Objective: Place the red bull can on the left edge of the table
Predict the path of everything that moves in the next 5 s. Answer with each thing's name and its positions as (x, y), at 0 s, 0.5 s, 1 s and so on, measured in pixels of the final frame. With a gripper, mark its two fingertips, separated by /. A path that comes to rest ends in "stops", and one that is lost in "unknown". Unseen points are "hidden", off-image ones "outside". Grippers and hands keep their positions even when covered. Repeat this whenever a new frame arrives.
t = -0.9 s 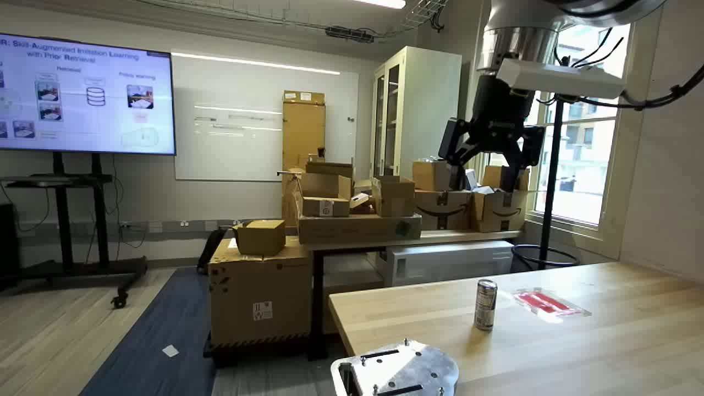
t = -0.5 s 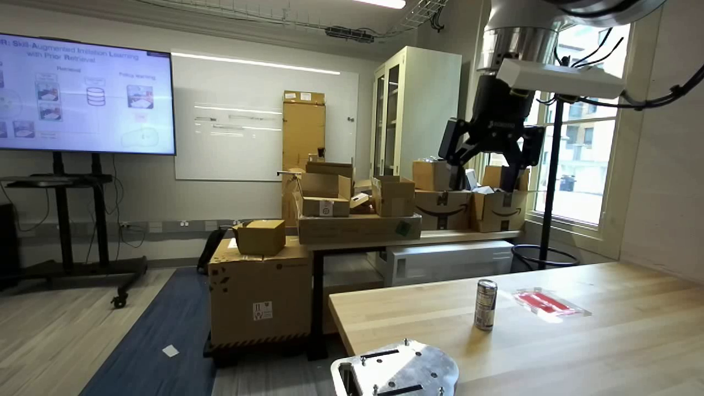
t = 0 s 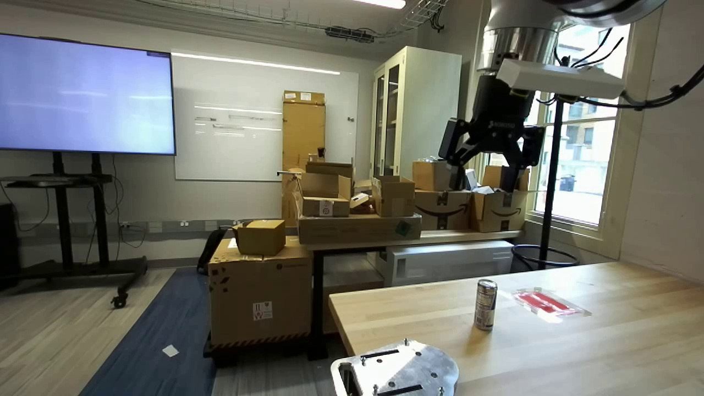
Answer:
gripper: (504, 189)/(457, 188) (510, 192)/(465, 187) (523, 207)/(481, 200) (531, 223)/(492, 216) (517, 245)/(480, 238) (512, 254)/(478, 248) (510, 272)/(477, 267) (506, 282)/(473, 278) (501, 283)/(469, 279) (500, 287)/(469, 283) (501, 293)/(470, 290)

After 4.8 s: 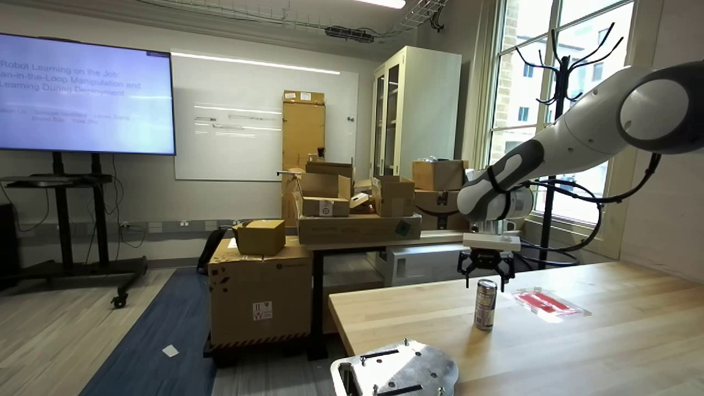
red bull can: (485, 305) (485, 305) (470, 293) (454, 280) (410, 292) (397, 326) (409, 337) (405, 343) stops
gripper: (501, 291)/(469, 288) (498, 294)/(472, 292) (494, 294)/(474, 292) (468, 270)/(449, 268) (416, 278)/(395, 276) (410, 312)/(388, 314) (422, 318)/(400, 322) (416, 325)/(395, 329) (422, 324)/(389, 329) (423, 284)/(387, 285) (461, 243)/(426, 240)

